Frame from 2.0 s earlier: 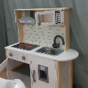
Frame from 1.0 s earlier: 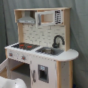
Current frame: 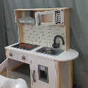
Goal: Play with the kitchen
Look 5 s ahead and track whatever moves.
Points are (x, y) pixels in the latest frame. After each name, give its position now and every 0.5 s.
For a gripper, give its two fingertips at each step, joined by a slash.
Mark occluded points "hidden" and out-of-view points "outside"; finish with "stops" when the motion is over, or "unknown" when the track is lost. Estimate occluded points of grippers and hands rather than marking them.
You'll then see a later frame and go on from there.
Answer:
white oven door with window: (3, 76) (3, 76) (3, 76) (3, 76) (4, 76) (8, 76) (13, 77) (16, 76) (19, 75) stops
white robot gripper: outside outside outside outside outside outside (13, 75)/(13, 85) (18, 72)/(18, 83) (22, 70)/(21, 81) (19, 69)/(20, 80) (19, 65)/(19, 76)

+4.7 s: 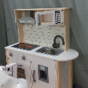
white robot gripper: (20, 68)/(20, 78) (18, 64)/(19, 75) (15, 61)/(16, 72) (12, 59)/(14, 69) (9, 58)/(11, 67) (7, 56)/(10, 65) (5, 54)/(10, 63) (6, 52)/(11, 60) (9, 53)/(13, 61) (8, 53)/(13, 61) (8, 52)/(12, 60)

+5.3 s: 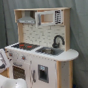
white robot gripper: (8, 51)/(11, 60) (10, 51)/(13, 59) (10, 51)/(13, 58) (10, 52)/(13, 58) (10, 53)/(12, 56) (10, 53)/(12, 56) (9, 53)/(12, 56) (9, 54)/(12, 55) (9, 54)/(13, 55) stops

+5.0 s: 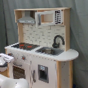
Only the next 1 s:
white robot gripper: (8, 54)/(13, 55) (7, 54)/(12, 55) (4, 54)/(11, 55)

